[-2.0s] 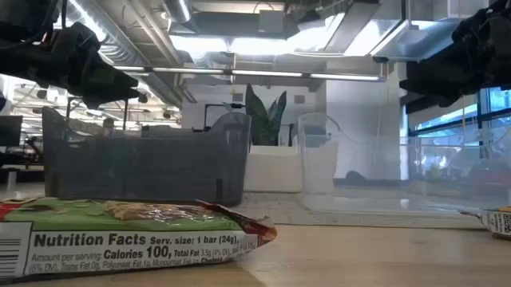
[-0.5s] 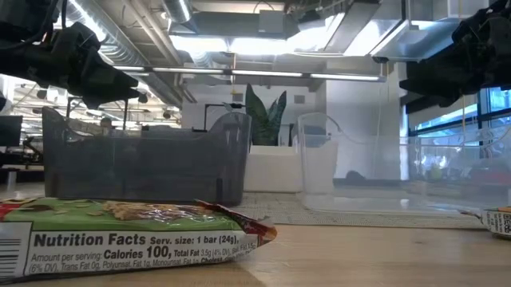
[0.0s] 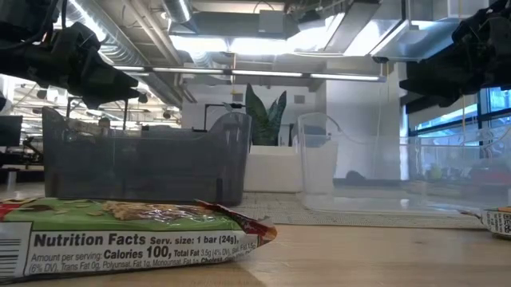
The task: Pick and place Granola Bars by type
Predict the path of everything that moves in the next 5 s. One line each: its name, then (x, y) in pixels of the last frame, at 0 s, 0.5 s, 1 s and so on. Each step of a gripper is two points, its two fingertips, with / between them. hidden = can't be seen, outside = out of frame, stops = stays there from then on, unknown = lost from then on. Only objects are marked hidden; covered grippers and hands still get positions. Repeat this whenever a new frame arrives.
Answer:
robot's left gripper: (139, 95)/(137, 85) (139, 95)/(137, 85) (139, 94)/(137, 85) (139, 95)/(137, 85) (139, 95)/(138, 86) (139, 95)/(138, 86) (139, 95)/(138, 86) (142, 83)/(142, 73) stops
robot's right gripper: (406, 73)/(399, 85) (403, 77)/(398, 85) (403, 74)/(398, 86) (402, 73)/(398, 86) (404, 62)/(398, 78) (398, 70)/(402, 86) (399, 62)/(403, 78) (408, 63)/(421, 77) (434, 124)/(456, 127) (421, 162)/(439, 162) (424, 188)/(440, 185)

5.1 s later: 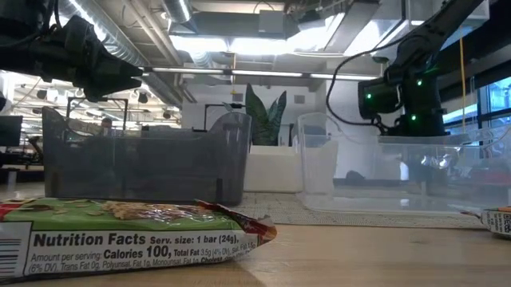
green and red granola bar: hidden hidden hidden hidden (370, 146) (309, 122) (271, 118) (269, 145) hidden hidden hidden
robot's right gripper: (424, 193)/(441, 189) (424, 196)/(438, 191) (424, 196)/(434, 194) (427, 193)/(432, 192) (362, 144)/(367, 145) (283, 82)/(287, 85) (266, 139)/(269, 140) (268, 153)/(271, 154) (266, 153)/(271, 154) (300, 105)/(305, 110) (401, 59)/(409, 68)

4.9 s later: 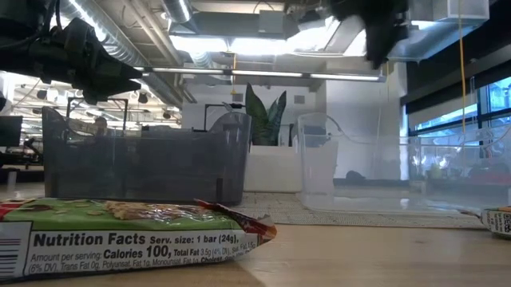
light blue and orange granola bar: hidden hidden hidden hidden hidden hidden hidden hidden (443, 16) (374, 88) (399, 143)
robot's right gripper: (374, 61)/(381, 69) outside outside outside outside outside outside outside (400, 6)/(402, 13) (348, 84)/(349, 88) (366, 135)/(366, 138)

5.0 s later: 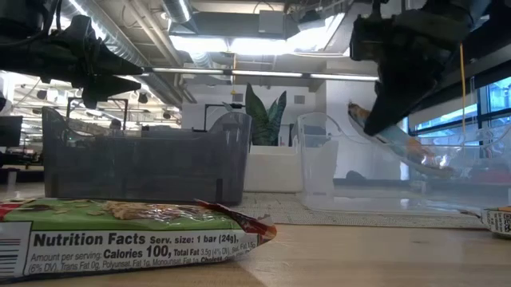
light blue and orange granola bar: (399, 143) (371, 182) (367, 186) stops
robot's left gripper: (141, 86)/(142, 73) (141, 86)/(142, 73) (147, 75)/(149, 60) (165, 52)/(171, 40) (139, 111)/(155, 109) (117, 156)/(136, 157) (94, 173)/(115, 177) (90, 179)/(110, 185) (100, 183)/(112, 186) (106, 180)/(116, 183) (132, 152)/(141, 153)
robot's right gripper: (366, 135)/(366, 138) (368, 134)/(367, 141) (359, 53)/(362, 67) (388, 51)/(393, 63) (375, 63)/(383, 75) (375, 69)/(380, 79) (379, 70)/(381, 79) (381, 72)/(383, 80) stops

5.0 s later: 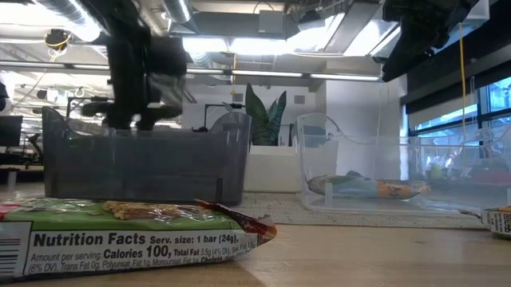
purple and blue granola bar: hidden (208, 45) (203, 43) (184, 85) (166, 125) (163, 137) (158, 186) stops
robot's left gripper: (138, 149)/(147, 149) (235, 24)/(236, 13) (207, 40)/(208, 28) (178, 83)/(178, 75) (172, 137)/(169, 133) (172, 143)/(168, 140) (172, 144)/(167, 139) (184, 85)/(180, 76) (185, 98)/(189, 93) (192, 137)/(196, 131) (188, 154)/(192, 148)
robot's right gripper: (384, 73)/(384, 81) (384, 73)/(383, 80) (379, 73)/(379, 79) (363, 63)/(367, 68) (363, 63)/(367, 68) (364, 63)/(367, 68) (364, 63)/(367, 68) (363, 63)/(367, 68) (362, 63)/(368, 69) (360, 70)/(366, 75) (358, 76)/(364, 81)

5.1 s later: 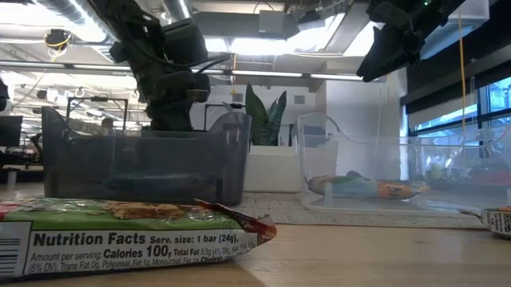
robot's left gripper: (190, 156)/(193, 150) (191, 179)/(194, 175) (191, 178)/(194, 176) (191, 170)/(194, 169) (189, 173)/(191, 173) (177, 180)/(180, 181) (179, 180)/(181, 180) (168, 183)/(169, 184) (168, 183)/(168, 184) (173, 178)/(173, 178) (180, 145)/(180, 146)

